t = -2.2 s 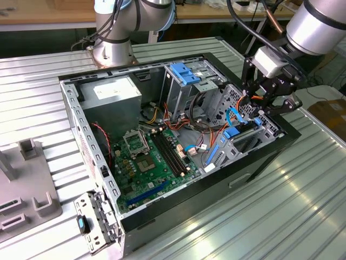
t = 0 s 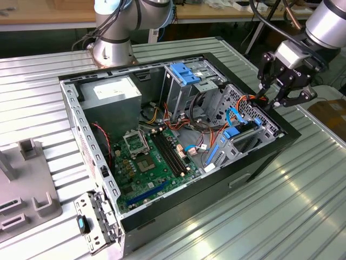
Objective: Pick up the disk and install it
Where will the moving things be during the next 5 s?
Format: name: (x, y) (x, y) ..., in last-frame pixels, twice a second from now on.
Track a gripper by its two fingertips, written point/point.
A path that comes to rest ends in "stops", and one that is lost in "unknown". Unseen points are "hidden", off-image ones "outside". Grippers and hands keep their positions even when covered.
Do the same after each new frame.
black two-finger gripper: (256, 97)/(266, 109) (261, 96)/(270, 107) (263, 96)/(274, 107) (262, 96)/(274, 107) (262, 97)/(274, 107) (264, 97)/(276, 107) (264, 97)/(277, 107) stops

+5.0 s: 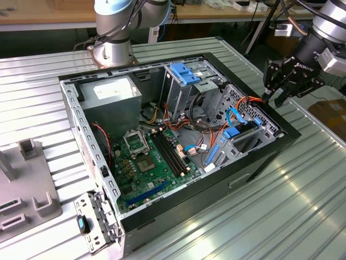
black two-finger gripper: (264, 100)/(277, 106) (262, 98)/(276, 105) (262, 99)/(276, 105) (262, 99)/(276, 105) (263, 99)/(276, 105) (263, 100)/(277, 105) (263, 101)/(276, 105) (262, 102)/(274, 106) (265, 103)/(271, 105) (267, 102)/(270, 104) (267, 101)/(271, 102)

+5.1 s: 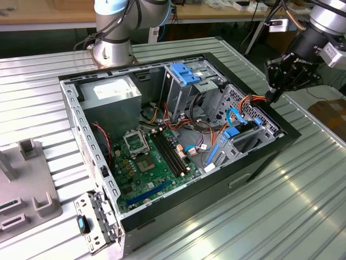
black SATA power connector: (270, 100) (267, 102) (264, 103) (261, 104) (258, 106) (257, 106) (257, 107) (255, 108) (254, 109) (253, 110) (252, 111)
black two-finger gripper: (268, 100)/(271, 102) (265, 101)/(268, 103) (262, 103)/(265, 105) (259, 104)/(262, 106) (256, 105)/(259, 107) (255, 106)/(259, 108) (254, 106)/(258, 109) (253, 107)/(257, 110) (252, 108)/(256, 111) (251, 109)/(254, 112) (250, 110)/(253, 113)

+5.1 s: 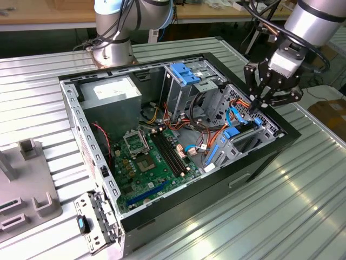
black SATA power connector: (251, 112) (250, 113) (249, 114) (249, 115) (249, 116) (248, 117) (248, 119) (248, 120) stops
black two-finger gripper: (250, 110)/(253, 113) (249, 111)/(252, 114) (247, 112)/(250, 115) (247, 113)/(250, 116) (247, 114)/(250, 117) (247, 115)/(250, 118) (246, 117)/(250, 120) (246, 118)/(249, 121) stops

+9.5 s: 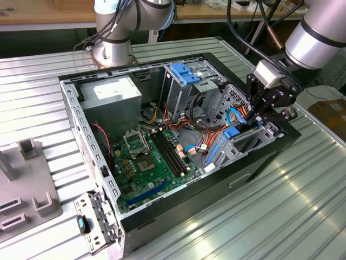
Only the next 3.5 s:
black two-finger gripper: (245, 121)/(249, 124) (245, 121)/(248, 125) (245, 122)/(248, 125) (245, 122)/(248, 125) (245, 122)/(248, 125) (245, 115)/(252, 125) (245, 109)/(255, 122) (247, 104)/(257, 116)

